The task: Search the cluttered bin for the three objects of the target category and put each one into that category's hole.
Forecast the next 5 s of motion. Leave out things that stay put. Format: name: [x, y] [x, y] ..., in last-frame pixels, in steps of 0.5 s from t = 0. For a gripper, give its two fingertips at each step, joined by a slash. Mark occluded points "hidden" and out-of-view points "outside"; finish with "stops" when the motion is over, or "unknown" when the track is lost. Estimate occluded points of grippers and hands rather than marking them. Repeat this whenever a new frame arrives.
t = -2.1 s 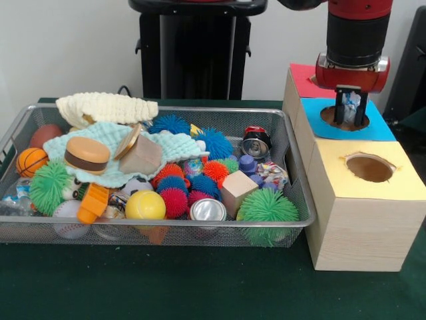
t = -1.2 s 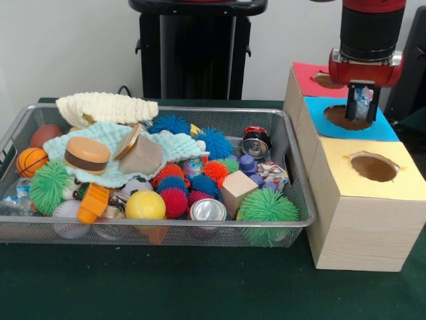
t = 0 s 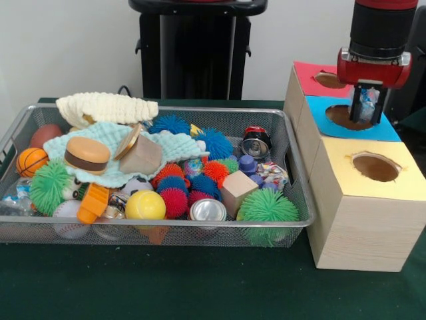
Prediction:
crushed plastic bottle: [365, 105] [365, 105] [364, 105] [363, 104] [361, 104] [360, 103] [361, 102] [360, 102] [358, 102] [357, 102] [359, 95]
gripper: [365, 124]/[356, 123] [365, 124]/[356, 123] [364, 124]/[356, 123] [362, 124]/[354, 123] [361, 123]/[353, 123] [359, 123]/[350, 122] [360, 121]/[351, 121] [360, 121]/[351, 121] [366, 120]/[341, 120] [365, 120]/[340, 120] [367, 113]/[342, 112]

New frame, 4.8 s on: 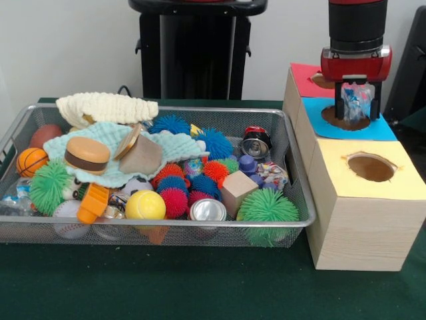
crushed plastic bottle: [357, 101] [363, 85] [375, 73] [380, 73] [378, 75] [377, 76] [376, 77] [375, 76] [374, 75] [362, 65] [329, 60]
gripper: [365, 119]/[340, 119] [371, 103]/[346, 103] [384, 88]/[361, 88] [386, 89]/[363, 89] [384, 91]/[361, 91] [384, 92]/[361, 92] [384, 92]/[360, 92] [383, 91]/[360, 92] [383, 90]/[360, 92] [372, 83]/[350, 84] [334, 66]/[314, 66]

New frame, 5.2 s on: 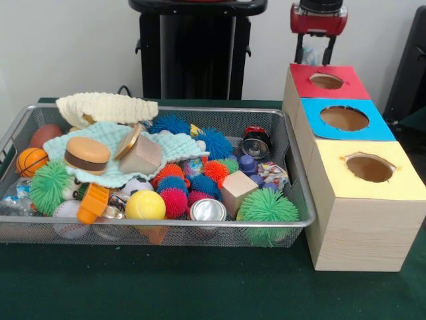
gripper: [318, 65]/[299, 64] [306, 65]/[287, 63] [302, 66]/[283, 64] [298, 68]/[280, 65] [300, 78]/[283, 76] [313, 85]/[298, 84] [314, 92]/[298, 90] [314, 95]/[298, 92] [301, 94]/[283, 89] [287, 92]/[270, 88] [281, 89]/[263, 86]

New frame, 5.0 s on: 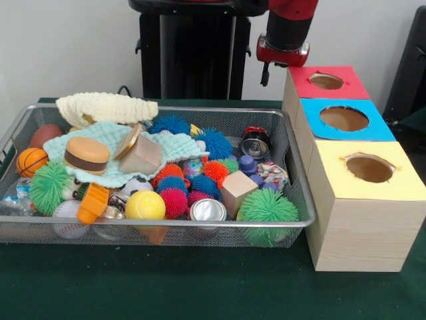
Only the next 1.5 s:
gripper: [281, 89]/[263, 86] [273, 88]/[256, 85] [286, 106]/[269, 106] [288, 109]/[271, 109]

